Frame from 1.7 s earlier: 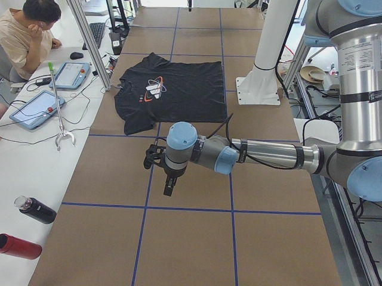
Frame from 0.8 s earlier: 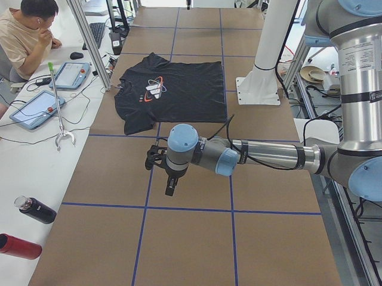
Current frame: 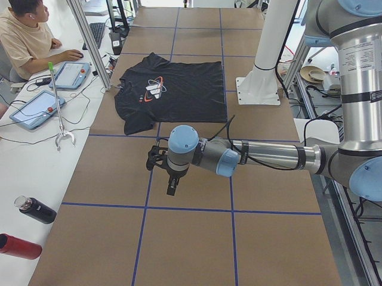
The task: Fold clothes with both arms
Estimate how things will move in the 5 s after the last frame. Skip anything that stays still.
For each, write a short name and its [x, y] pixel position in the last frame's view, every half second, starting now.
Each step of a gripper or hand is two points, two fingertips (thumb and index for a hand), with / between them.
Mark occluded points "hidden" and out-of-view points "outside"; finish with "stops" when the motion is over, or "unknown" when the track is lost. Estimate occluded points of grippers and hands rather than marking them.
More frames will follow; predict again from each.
hand on the right: [55, 47]/[61, 45] [55, 47]/[61, 45] [55, 47]/[61, 45] [56, 45]/[62, 43] [58, 41]/[64, 41] [60, 38]/[66, 38] [67, 35]/[73, 35] [78, 32]/[84, 32] [88, 30]/[94, 28] [93, 29]/[99, 27] [93, 29]/[99, 27]
robot's left gripper: [171, 190]/[177, 170] [169, 186]/[176, 167] [167, 183]/[175, 164] [169, 184]/[176, 165] [169, 184]/[176, 164] [169, 183]/[176, 164] [169, 183]/[176, 164] [169, 183]/[176, 164] [169, 183]/[176, 164] [168, 181]/[175, 162] [151, 168]/[159, 149]
robot's right gripper: [186, 7]/[185, 2] [178, 19]/[175, 14] [162, 35]/[161, 30] [152, 48]/[153, 43] [152, 53]/[152, 48] [152, 54]/[153, 51] [152, 53]/[152, 53] [150, 57]/[150, 57] [149, 67]/[150, 67] [149, 70]/[149, 70] [150, 70]/[151, 66]

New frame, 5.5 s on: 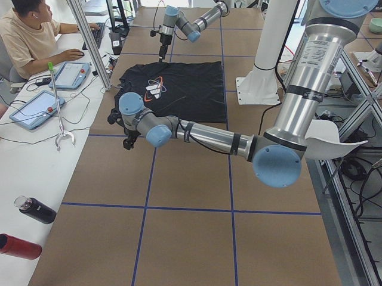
robot's left gripper: [132, 147]/[143, 132] [127, 138]/[135, 124] [130, 131]/[134, 121] [125, 132]/[128, 125] [127, 134]/[129, 129] [127, 134]/[129, 130] [127, 133]/[128, 131] [128, 130]/[128, 130] [135, 124]/[135, 123] [140, 104]/[140, 104] [140, 94]/[140, 94]
robot's right gripper: [161, 62]/[163, 59] [175, 52]/[177, 50] stops

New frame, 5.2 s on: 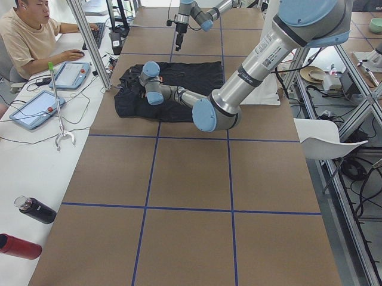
hand on the left: [78, 52]/[84, 54] [69, 42]/[75, 46] [61, 34]/[67, 40] [56, 33]/[63, 38] [57, 39]/[63, 43] [59, 46]/[64, 47] [60, 47]/[66, 50] [59, 46]/[65, 48] [51, 31]/[58, 34] [50, 29]/[58, 31] [57, 37]/[65, 38]
robot's left gripper: [140, 94]/[140, 93] [143, 95]/[144, 87] [157, 94]/[158, 83] [165, 97]/[166, 85] [166, 97]/[167, 84] [166, 97]/[166, 84] [168, 98]/[167, 85] [190, 103]/[187, 91] [215, 115]/[210, 104] [229, 119]/[224, 110] [232, 121]/[227, 113]
robot's right gripper: [178, 51]/[179, 49] [177, 54]/[180, 52] [186, 58]/[191, 55] [203, 59]/[209, 55] [216, 63]/[221, 59] [218, 63]/[221, 61] [220, 61]/[220, 61] [223, 57]/[223, 57] [226, 56]/[226, 56] stops

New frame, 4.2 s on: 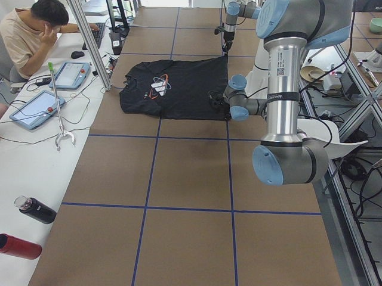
black printed T-shirt: [176, 89] [176, 89] [176, 89] [177, 89] [177, 89] [178, 88] [179, 88] [180, 89] [176, 89] [170, 89] [164, 90]
hand on the left: [47, 24]/[55, 27] [54, 33]/[61, 34] [60, 41]/[68, 41] [65, 45]/[72, 45] [70, 48]/[77, 49] [74, 51]/[81, 52] stops
robot's left gripper: [223, 118]/[217, 108] [232, 120]/[226, 111] [232, 122]/[227, 115] [231, 121]/[228, 117] [229, 115]/[228, 115] [232, 109]/[231, 109] [239, 103]/[239, 103] [237, 97]/[237, 97] [214, 93]/[214, 93] [184, 96]/[184, 96] [162, 100]/[162, 100]
robot's right gripper: [226, 56]/[226, 56] [226, 56]/[226, 56] [226, 56]/[226, 56] [226, 56]/[226, 56] [226, 56]/[226, 56] [228, 54]/[228, 54] [230, 52]/[231, 52] [228, 50]/[228, 50] [213, 48]/[214, 48] [194, 47]/[194, 47] [179, 44]/[179, 44]

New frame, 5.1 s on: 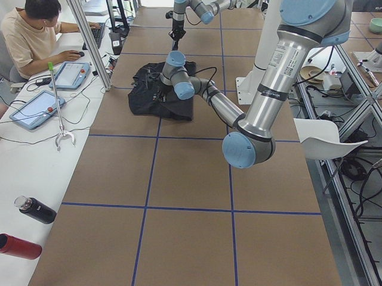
robot's left gripper: [159, 101]/[159, 101] [148, 106]/[148, 106] [142, 107]/[142, 107] [140, 110]/[140, 110] [139, 112]/[139, 112] [137, 116]/[137, 112] [137, 114]/[137, 108] [138, 111]/[137, 104] stops
robot's right gripper: [177, 44]/[177, 44] [167, 48]/[167, 48] [160, 53]/[160, 53] [158, 55]/[158, 55] [155, 57]/[155, 57] [152, 58]/[155, 57] [148, 57]/[157, 54] [168, 57]/[178, 55] [184, 61]/[192, 58] [186, 64]/[193, 61] [188, 64]/[192, 62]

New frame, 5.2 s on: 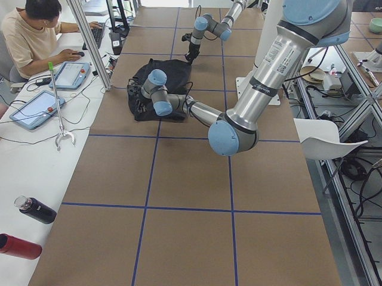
black printed T-shirt: [160, 91] [160, 91] [160, 91] [160, 91] [160, 91] [160, 91] [160, 91] [163, 89] [168, 86] [176, 84] [190, 82]
robot's left gripper: [138, 111]/[137, 105] [138, 112]/[137, 106] [138, 112]/[137, 106] [138, 112]/[137, 106] [138, 112]/[137, 106] [139, 112]/[138, 106] [139, 111]/[138, 105] [139, 111]/[138, 105] [142, 104]/[141, 98] [150, 95]/[149, 89] [156, 91]/[154, 84]
robot's right gripper: [189, 64]/[191, 63] [190, 63]/[190, 63] [192, 60]/[192, 60] [189, 62]/[190, 62] [187, 64]/[192, 61] [187, 64]/[191, 62] [189, 63]/[189, 63] [190, 61]/[190, 61] [198, 54]/[198, 54] [222, 57]/[222, 57] [246, 60]/[246, 60]

